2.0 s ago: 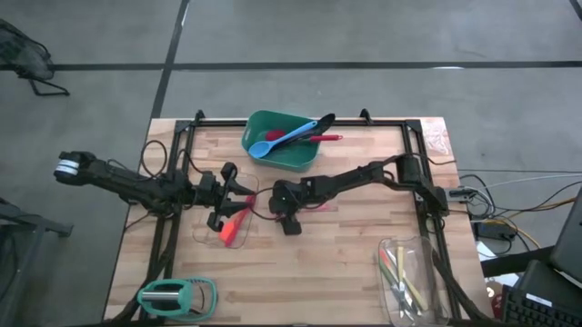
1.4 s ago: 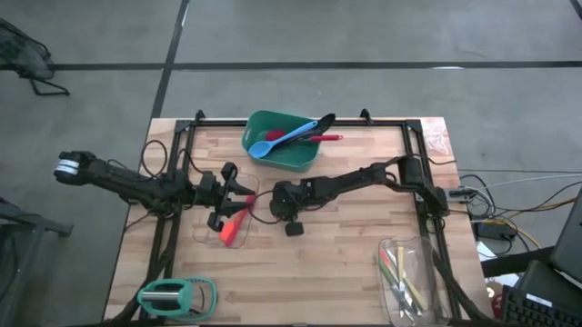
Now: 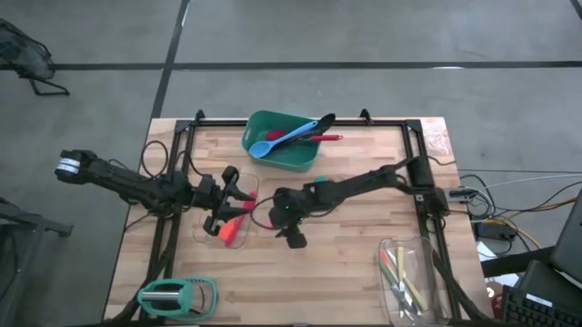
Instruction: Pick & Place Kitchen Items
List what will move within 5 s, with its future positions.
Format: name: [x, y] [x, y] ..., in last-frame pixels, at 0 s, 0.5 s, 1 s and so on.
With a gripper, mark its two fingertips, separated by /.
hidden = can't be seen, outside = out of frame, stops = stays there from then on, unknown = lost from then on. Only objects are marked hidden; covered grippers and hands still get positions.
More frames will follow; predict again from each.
robot's right gripper: [275, 236]/[273, 229] [270, 237]/[266, 222] [273, 232]/[270, 219] [273, 227]/[272, 225] [277, 223]/[277, 222] [275, 223]/[274, 221] [278, 230]/[275, 217] [278, 223]/[276, 208] [280, 221]/[279, 217] [277, 218]/[277, 218] [285, 216]/[285, 209]

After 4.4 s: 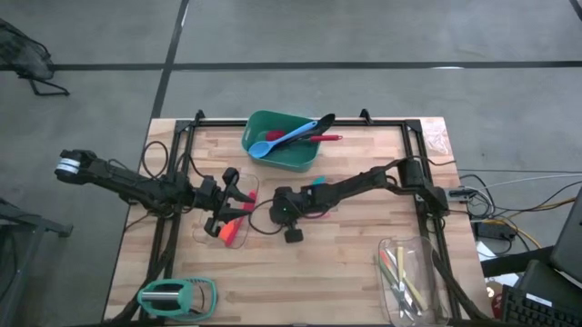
pink silicone spatula: [305, 215] [304, 216] [304, 216] [304, 216] [304, 215] [305, 204] [297, 194] [284, 193] [271, 193] [259, 193] [246, 193]
robot's left gripper: [254, 199]/[251, 210] [254, 200]/[251, 210] [255, 200]/[251, 210] [254, 199]/[251, 210] [254, 199]/[251, 210] [256, 200]/[253, 210] [272, 196]/[271, 206] [290, 194]/[291, 204] [294, 195]/[295, 203] [291, 202]/[291, 203] [249, 203]/[250, 204]
robot's right gripper: [278, 219]/[278, 219] [284, 212]/[284, 207] [284, 225]/[284, 210] [284, 225]/[283, 219] [283, 222]/[283, 218] [278, 210]/[277, 206] [275, 201]/[273, 196] [269, 201]/[268, 196] [267, 202]/[265, 197] [268, 205]/[265, 194] [274, 212]/[267, 186]

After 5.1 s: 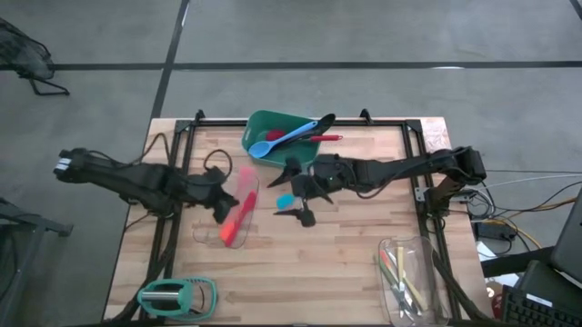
pink silicone spatula: [241, 190] [230, 196] [228, 216] stops
teal silicone spatula: [302, 191] [302, 191] [302, 191] hidden [302, 193] [303, 194] [303, 194] [305, 190] [281, 196] [267, 202] [265, 205]
robot's left gripper: [240, 201]/[240, 202] [225, 209]/[227, 210] [227, 208]/[231, 211] [255, 192]/[255, 199] [260, 194]/[259, 202] [260, 193]/[260, 202] [260, 193]/[260, 202] [261, 196]/[260, 205] [270, 199]/[270, 209] [278, 202]/[278, 212] [278, 208]/[278, 210]
robot's right gripper: [273, 212]/[268, 186] [270, 215]/[265, 195] [270, 215]/[266, 198] [276, 216]/[273, 202] [282, 211]/[279, 197] [284, 211]/[282, 201] [282, 203]/[282, 202] [277, 198]/[277, 197] [265, 204]/[264, 203] [255, 209]/[255, 208] [254, 207]/[253, 206]

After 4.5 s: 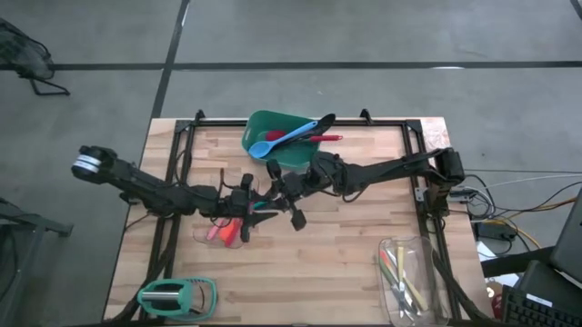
teal silicone spatula: [267, 202] [265, 205] [263, 209] [238, 198] [229, 212] [231, 220] stops
robot's left gripper: [278, 202]/[278, 212] [278, 208]/[278, 210] [272, 211]/[272, 213] [237, 203]/[237, 204] [227, 209]/[228, 210] [241, 197]/[243, 201] [250, 199]/[250, 199] [235, 192]/[235, 193] [215, 188]/[215, 189] stops
robot's right gripper: [255, 209]/[255, 208] [254, 207]/[253, 206] [260, 214]/[255, 203] [266, 224]/[258, 207] [266, 222]/[259, 203] [265, 218]/[261, 206] [265, 203]/[265, 202] [293, 198]/[293, 198] [328, 191]/[328, 191] [358, 198]/[358, 198] [373, 200]/[373, 200]

